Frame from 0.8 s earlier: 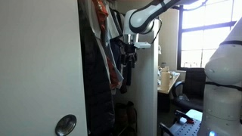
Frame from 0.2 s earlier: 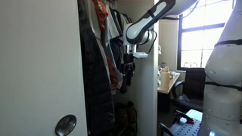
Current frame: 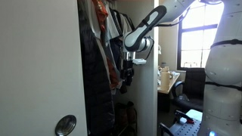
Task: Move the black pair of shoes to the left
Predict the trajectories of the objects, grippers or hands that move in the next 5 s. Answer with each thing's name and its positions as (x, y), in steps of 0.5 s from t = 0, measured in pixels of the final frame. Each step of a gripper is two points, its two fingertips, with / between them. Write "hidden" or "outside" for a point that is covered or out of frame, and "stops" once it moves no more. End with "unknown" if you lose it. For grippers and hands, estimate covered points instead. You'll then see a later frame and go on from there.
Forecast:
orange garment: (107, 44) (106, 44) (105, 43) (104, 42) (104, 42) (103, 42) stops
gripper: (130, 82)/(124, 84) (124, 96)/(119, 99) (120, 107)/(115, 111) (115, 108)/(109, 113) (116, 116)/(111, 121) (114, 122)/(109, 128) (111, 123)/(106, 129) (110, 129)/(106, 134) (108, 132)/(107, 134) (108, 132)/(107, 133) (101, 131)/(100, 133)

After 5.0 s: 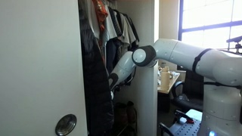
orange garment: (102, 42) (100, 41) (99, 41) (98, 41) (99, 41) (100, 41) (101, 40) (102, 38) (103, 36) (103, 38) (103, 40)
gripper: (101, 131)/(100, 133) (89, 134)/(89, 134) outside outside outside outside (82, 134)/outside (90, 134)/outside (104, 134)/outside (114, 129)/(109, 134) (116, 128)/(112, 133)

